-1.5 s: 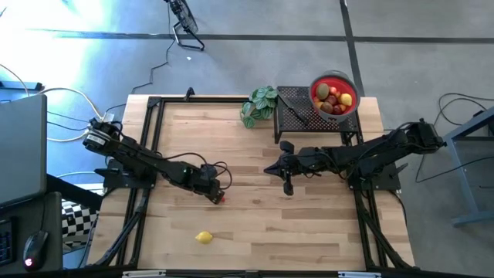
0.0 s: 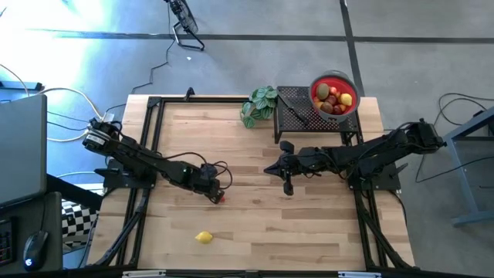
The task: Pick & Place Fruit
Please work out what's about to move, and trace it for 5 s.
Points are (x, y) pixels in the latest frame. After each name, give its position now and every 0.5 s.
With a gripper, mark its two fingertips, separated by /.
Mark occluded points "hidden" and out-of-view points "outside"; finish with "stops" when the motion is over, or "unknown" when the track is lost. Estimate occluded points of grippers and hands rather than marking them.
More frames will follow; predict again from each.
robot's left gripper: (211, 185)/(216, 189) (228, 167)/(232, 173) (251, 130)/(253, 138) (255, 129)/(256, 137) stops
robot's right gripper: (264, 171)/(264, 171) (263, 171)/(263, 171) (263, 170)/(263, 169) (261, 139)/(261, 139) (259, 147)/(261, 136) (253, 147)/(255, 137) (250, 145)/(251, 135) (249, 143)/(250, 137) stops

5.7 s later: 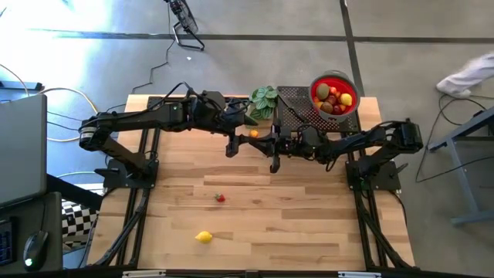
small orange fruit: (253, 134) (253, 133) (254, 132) (257, 128) (285, 108) (319, 93) (336, 92) (337, 91) hidden (338, 94) (338, 94)
robot's left gripper: (257, 125)/(257, 139) (258, 124)/(258, 138) (250, 117)/(251, 132) (228, 120)/(230, 135) (218, 126)/(220, 139) stops
robot's right gripper: (250, 142)/(250, 142) (249, 142)/(249, 142) (250, 140)/(250, 140) (252, 136)/(252, 136) (276, 114)/(276, 114) (321, 95)/(321, 95) (335, 96)/(336, 96) (334, 97)/(335, 97) (329, 92)/(339, 91) (299, 106)/(303, 102) (288, 128)/(289, 126)

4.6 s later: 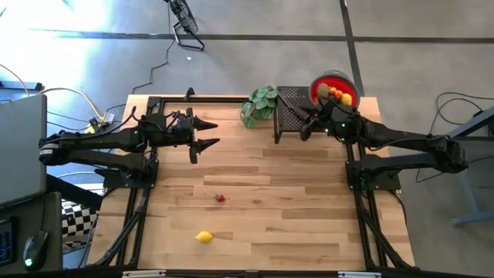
robot's left gripper: (218, 126)/(220, 139) (218, 127)/(220, 140) (221, 138)/(223, 150) (217, 154)/(218, 166) (216, 167)/(218, 179) (217, 183)/(216, 195) (212, 190)/(213, 201) (212, 190)/(212, 201) (213, 191)/(214, 203) stops
robot's right gripper: (295, 111)/(299, 107) (287, 130)/(288, 129) (286, 137)/(286, 137) (288, 138)/(288, 138) stops

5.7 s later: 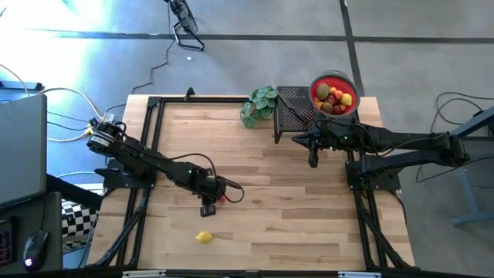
red strawberry: (220, 198) (220, 198) (220, 198) (220, 198) (231, 186) (249, 154) (269, 118) (276, 112) stops
robot's left gripper: (215, 195)/(216, 199) (215, 197)/(215, 201) (215, 197)/(215, 200) (215, 199)/(215, 199) (225, 189)/(225, 189) (246, 153)/(246, 153) (264, 115)/(264, 115) (272, 115)/(272, 115) stops
robot's right gripper: (291, 139)/(291, 139) (291, 139)/(291, 139) (291, 139)/(291, 139) (291, 139)/(291, 139) (291, 142)/(291, 142) (293, 151)/(293, 151) (291, 148)/(291, 148) (289, 129)/(289, 129) (272, 132)/(276, 116) (273, 128)/(278, 109) (273, 127)/(277, 112)

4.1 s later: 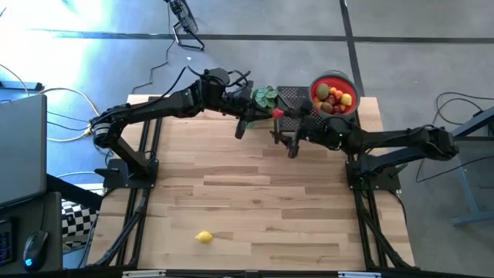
red strawberry: (277, 113) (277, 114) (276, 116) (279, 121) (280, 121) (280, 121) (280, 121) (280, 121) (280, 121) (280, 121) (287, 116)
robot's right gripper: (270, 130)/(275, 112) (273, 129)/(277, 111) (272, 128)/(276, 112) (272, 128)/(276, 112) (273, 126)/(275, 115) (273, 125)/(275, 115) (273, 124)/(275, 116) stops

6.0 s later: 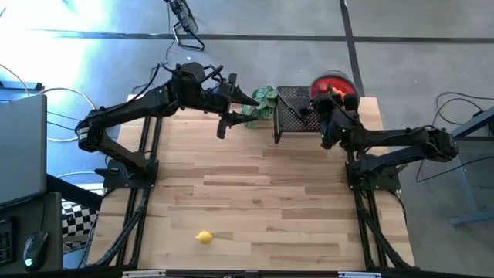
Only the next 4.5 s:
red strawberry: (323, 87) (333, 90) hidden hidden hidden (343, 109) stops
robot's left gripper: (259, 105)/(257, 118) (258, 107)/(256, 119) (258, 107)/(256, 120) (258, 106)/(256, 119) (256, 101)/(257, 113) (254, 112)/(254, 119) (247, 123)/(246, 123) (231, 129)/(231, 129) (221, 141)/(221, 141) (216, 161)/(216, 161)
robot's right gripper: (318, 86)/(326, 84) (322, 82)/(329, 81) (324, 82)/(335, 81) (305, 88)/(315, 83) (285, 107)/(286, 105) (277, 121)/(277, 121) (277, 123)/(277, 123) stops

